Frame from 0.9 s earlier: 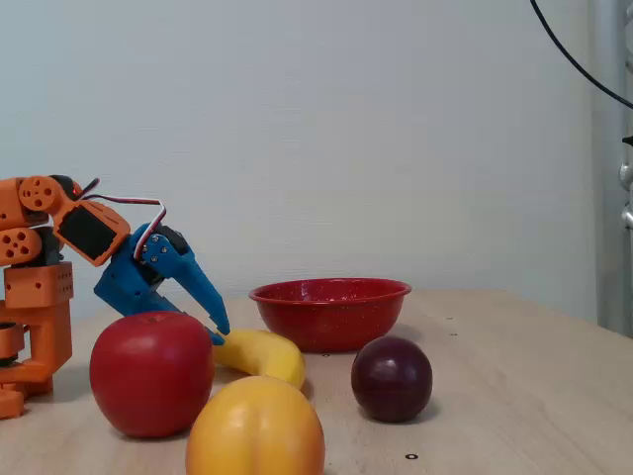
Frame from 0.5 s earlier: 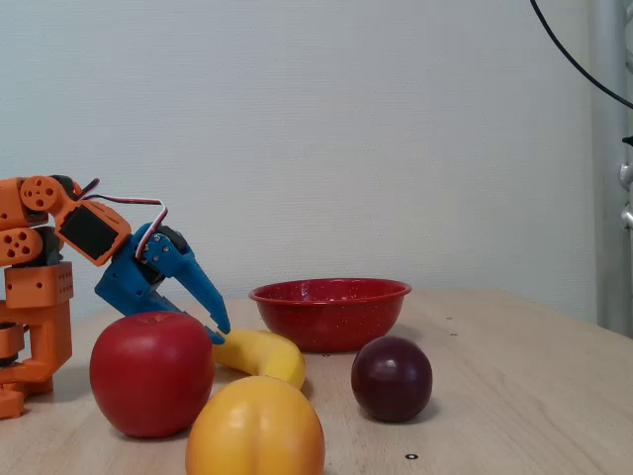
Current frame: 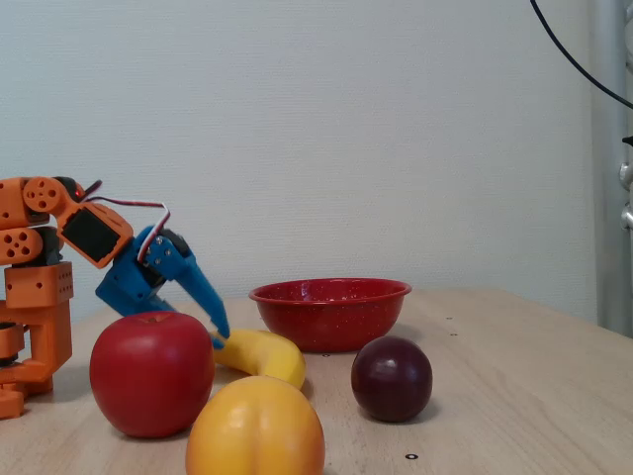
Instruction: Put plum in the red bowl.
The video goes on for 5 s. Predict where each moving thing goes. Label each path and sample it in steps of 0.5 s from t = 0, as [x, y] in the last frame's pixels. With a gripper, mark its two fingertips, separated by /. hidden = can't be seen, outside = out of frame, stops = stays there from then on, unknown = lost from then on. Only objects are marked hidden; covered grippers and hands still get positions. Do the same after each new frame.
blue robot gripper: [222, 347]/[226, 336] [235, 307]/[243, 297] [284, 294]/[294, 285] [332, 282]/[344, 274] [322, 333]/[420, 282] [326, 378]/[474, 298] [347, 404]/[492, 319] [362, 414]/[502, 327] [356, 414]/[501, 331] [349, 414]/[498, 335] [358, 414]/[503, 337]

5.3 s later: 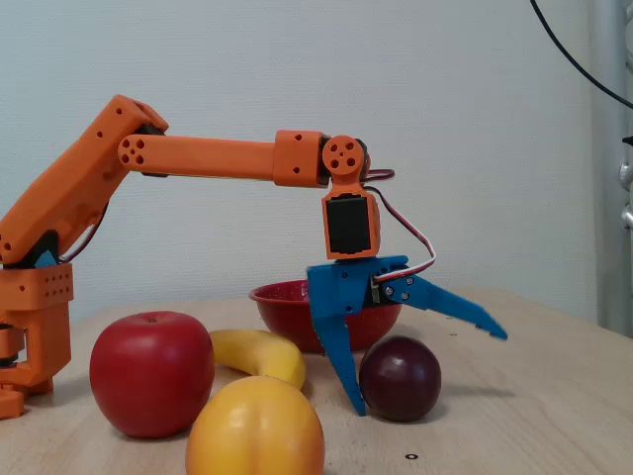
dark purple plum: [400, 379] [404, 379] [405, 372] [391, 314] [346, 192] [317, 207] [314, 242] [353, 308] [332, 316] [338, 316] [344, 316]
blue robot gripper: [363, 415]/[505, 338] [366, 414]/[486, 362] [366, 406]/[460, 383] [355, 349]/[447, 323] [321, 232]/[397, 191] [297, 242]/[353, 203] [288, 261]/[334, 218] [301, 294]/[354, 236] [307, 237]/[327, 221] [291, 249]/[304, 235] [275, 262]/[281, 249]

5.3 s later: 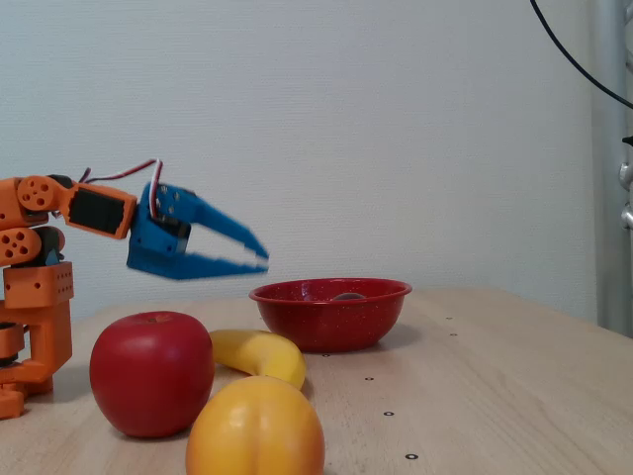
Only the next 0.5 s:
blue robot gripper: [266, 269]/[267, 257] [223, 342]/[228, 332]

